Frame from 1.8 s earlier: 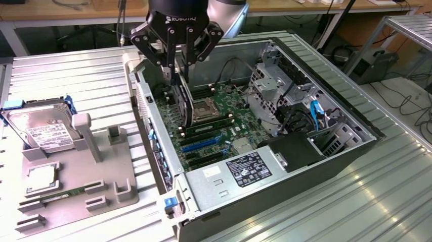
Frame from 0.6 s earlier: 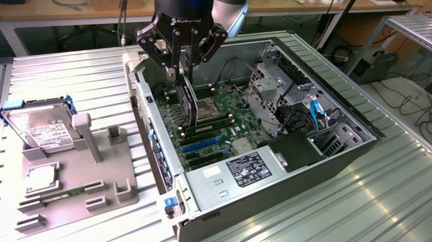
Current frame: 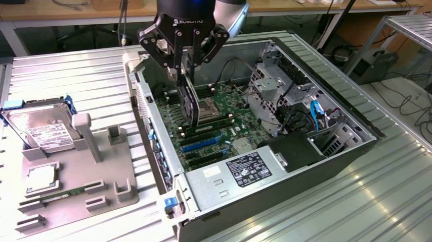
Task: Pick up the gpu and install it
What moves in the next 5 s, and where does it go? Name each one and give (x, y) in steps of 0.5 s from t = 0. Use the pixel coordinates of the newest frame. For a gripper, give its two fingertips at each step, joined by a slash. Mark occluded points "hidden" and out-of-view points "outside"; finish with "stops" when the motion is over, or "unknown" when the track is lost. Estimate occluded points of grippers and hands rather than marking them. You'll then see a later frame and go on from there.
graphics card with black cooler: (186, 96) (188, 96) (190, 96) (192, 96) (193, 96) (196, 96) (197, 97) (199, 97) (201, 97) (203, 98) (205, 98)
gripper: (189, 81)/(180, 82) (190, 81)/(182, 83) (192, 82)/(183, 83) (194, 82)/(185, 83) (196, 82)/(187, 84) (197, 83)/(189, 84) (199, 83)/(190, 84) (201, 83)/(193, 84) (203, 83)/(195, 84) (205, 83)/(197, 85) (207, 84)/(199, 85)

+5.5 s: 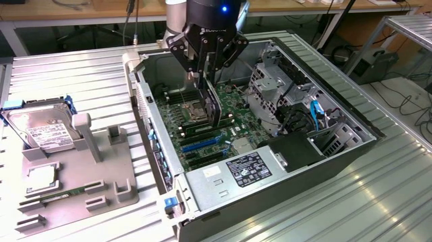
graphics card with black cooler: (207, 98) (209, 98) (211, 97) (212, 98) (216, 98) (222, 97) (228, 95) stops
gripper: (209, 84)/(201, 85) (211, 84)/(203, 85) (212, 85)/(204, 86) (213, 85)/(205, 86) (214, 85)/(206, 87) (221, 86)/(213, 87) (230, 84)/(223, 86) stops

